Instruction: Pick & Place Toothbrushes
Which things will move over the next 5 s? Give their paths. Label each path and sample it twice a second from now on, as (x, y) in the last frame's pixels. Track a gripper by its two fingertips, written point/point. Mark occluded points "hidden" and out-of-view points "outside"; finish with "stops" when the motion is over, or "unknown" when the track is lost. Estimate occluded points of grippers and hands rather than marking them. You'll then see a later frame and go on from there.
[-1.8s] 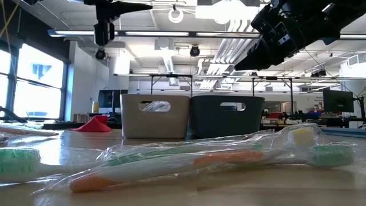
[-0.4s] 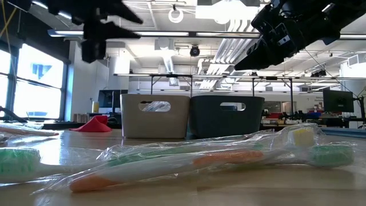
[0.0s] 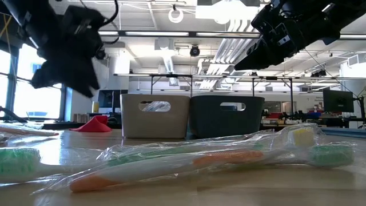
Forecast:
wrapped orange and white toothbrush: (24, 131) (24, 131) (24, 134) (26, 133) (27, 132) (28, 132) (29, 132) (30, 132) (57, 98) (84, 63) (108, 48)
robot's left gripper: (94, 95)/(99, 88) (49, 115)/(56, 113) (26, 133)/(33, 134) (30, 132)/(37, 132) (37, 126)/(45, 124) (36, 133)/(43, 133) (35, 139)/(42, 139) (34, 139)/(36, 140) (50, 122)/(51, 122) (110, 54)/(111, 53) (130, 30)/(131, 29)

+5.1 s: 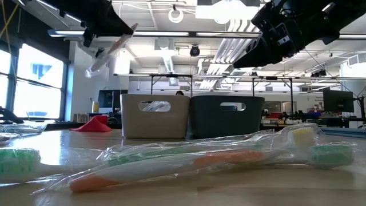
wrapped orange and white toothbrush: (112, 50) (130, 55) (149, 70) (156, 87) (158, 101) (156, 108) stops
robot's left gripper: (132, 34)/(133, 33) (143, 43)/(144, 42) (156, 56)/(156, 55) (164, 70)/(164, 69) (172, 87)/(172, 86) (169, 104)/(170, 104) (166, 105)/(172, 103) (165, 106)/(172, 103) (169, 105)/(175, 101) (166, 89)/(172, 85) (138, 78)/(142, 73)

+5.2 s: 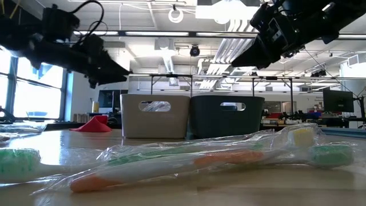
wrapped orange toothbrush with yellow bristles: (192, 162) (192, 162) (192, 162) (192, 162) (192, 162) (192, 162) (192, 162) (192, 162) (192, 162) (192, 162) (195, 152)
robot's left gripper: (128, 78)/(131, 73) (122, 60)/(118, 53) (112, 55)/(107, 48) (102, 51)/(98, 44) (101, 54)/(97, 47) stops
robot's right gripper: (232, 65)/(232, 65) (230, 62)/(230, 62) (225, 39)/(225, 39) (218, 33)/(218, 33) (189, 33)/(189, 33) (223, 17)/(223, 17) (242, 22)/(242, 23) (254, 11)/(253, 23) (284, 72)/(277, 80) (294, 103)/(286, 107) (306, 142)/(298, 142)

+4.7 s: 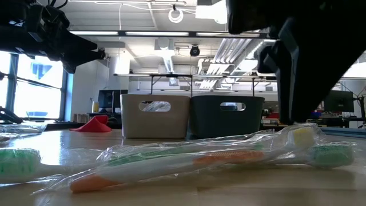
wrapped orange toothbrush with yellow bristles: (192, 162) (197, 145) (190, 151) (171, 160) (167, 161) (167, 161) (167, 161) (170, 162) (173, 161) (186, 149) (189, 107)
wrapped green and white toothbrush: (127, 160) (131, 161) (125, 161) (116, 159) (114, 159) (114, 159) (114, 159) (119, 157) (121, 157) (143, 149) (154, 146)
wrapped green and white toothbrush: (264, 155) (264, 155) (256, 155) (253, 156) (253, 156) (253, 156) (253, 156) (262, 157) (261, 157) (258, 155) (265, 156)
robot's right gripper: (295, 119)/(287, 121) (302, 141)/(294, 141) (292, 139)/(285, 139) (288, 118)/(283, 127) (268, 105)/(265, 115) (251, 110)/(249, 118) (262, 119)/(255, 125) (273, 157)/(264, 156) (274, 159)/(266, 157) (275, 160)/(272, 160) (275, 144)/(275, 144)

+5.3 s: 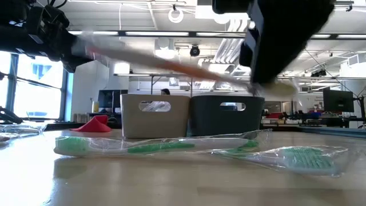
wrapped orange toothbrush with yellow bristles: (186, 69) (210, 2) (173, 12) (156, 26) (156, 29) (156, 26) (151, 54) (153, 84) (154, 97) (153, 101) (154, 106)
robot's right gripper: (255, 91)/(255, 92) (215, 15)/(215, 16) (193, 27)/(193, 28) (167, 37)/(168, 38) (172, 49)/(172, 49) (166, 37)/(166, 37) (157, 66)/(158, 66) (166, 92)/(166, 92) (170, 103)/(171, 103) (171, 106)/(171, 106) (165, 102)/(170, 104)

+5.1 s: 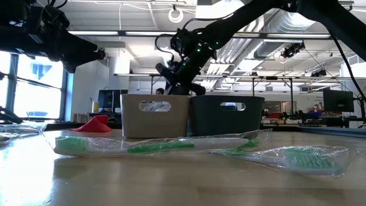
robot's left gripper: (101, 56)/(97, 48) (101, 56)/(97, 48) (101, 56)/(97, 48) (101, 56)/(97, 48) (101, 56)/(97, 48) (101, 56)/(97, 48) (100, 62)/(96, 54) (98, 67)/(94, 60) (102, 51)/(98, 45) (103, 40)/(99, 31) (98, 68)/(102, 58)
robot's right gripper: (165, 100)/(169, 102) (175, 101)/(175, 101) (173, 51)/(173, 51) (171, 18)/(171, 18) (180, 23)/(180, 23) (200, 20)/(201, 20) (222, 22)/(222, 22) (255, 18)/(255, 19) (276, 11)/(276, 11) (278, 6)/(278, 6) (274, 11)/(274, 11)

